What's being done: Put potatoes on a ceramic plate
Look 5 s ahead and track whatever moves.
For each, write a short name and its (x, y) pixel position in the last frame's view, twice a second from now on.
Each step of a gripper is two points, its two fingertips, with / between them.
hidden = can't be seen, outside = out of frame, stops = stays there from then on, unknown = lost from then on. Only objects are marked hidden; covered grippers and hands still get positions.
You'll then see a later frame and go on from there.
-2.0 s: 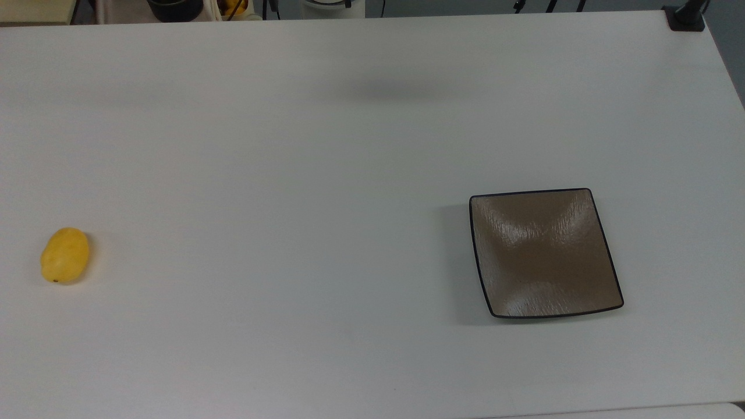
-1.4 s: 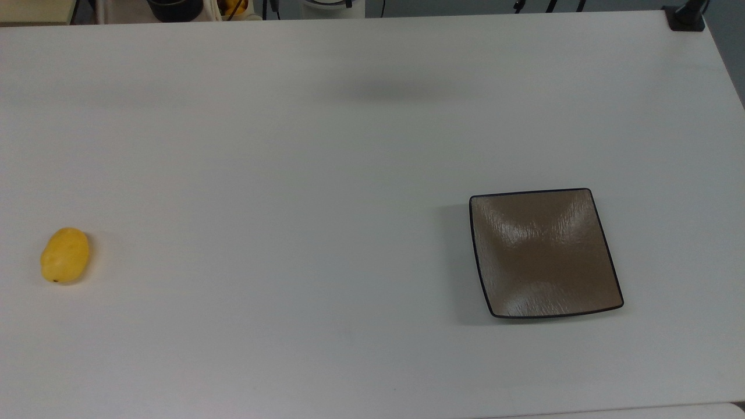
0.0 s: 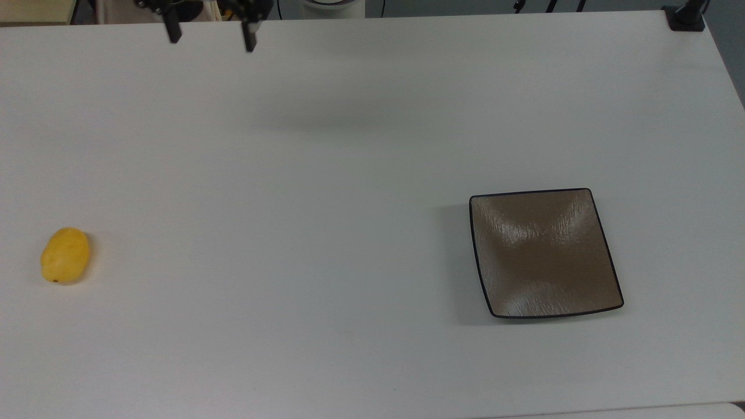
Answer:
yellow potato: (65, 255) (65, 255) (65, 255) (65, 255) (65, 255) (65, 255) (63, 255) (57, 252) (79, 222) (156, 155) (287, 138)
gripper: (177, 43)/(245, 51) (107, 118)/(171, 137) (57, 178)/(114, 202) (39, 204)/(89, 229) (24, 220)/(77, 241) (34, 240)/(85, 260) (43, 249)/(90, 267) (47, 254)/(81, 267) (49, 233)/(87, 245) (140, 163)/(184, 170) (261, 142)/(306, 147)

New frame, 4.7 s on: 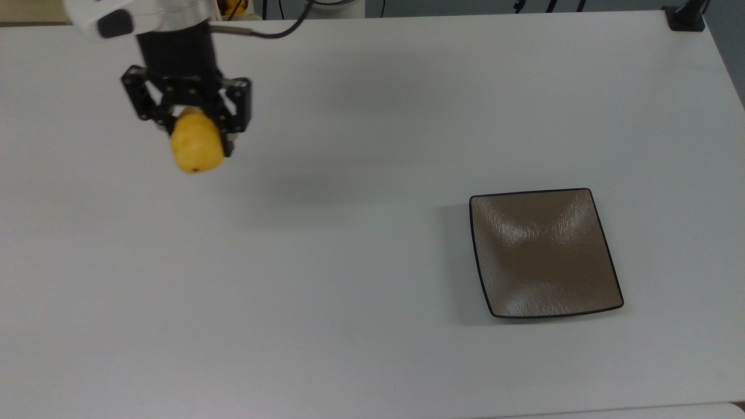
yellow potato: (197, 140) (331, 137) (443, 183) (508, 214) (538, 238) (541, 248) (544, 252) stops
gripper: (182, 147)/(227, 153) (308, 145)/(352, 148) (421, 192)/(465, 192) (493, 228)/(534, 224) (523, 249)/(562, 244) (523, 257)/(561, 252) (518, 253)/(573, 244) (514, 234)/(572, 226) (451, 129)/(513, 131) (360, 0)/(425, 15) outside

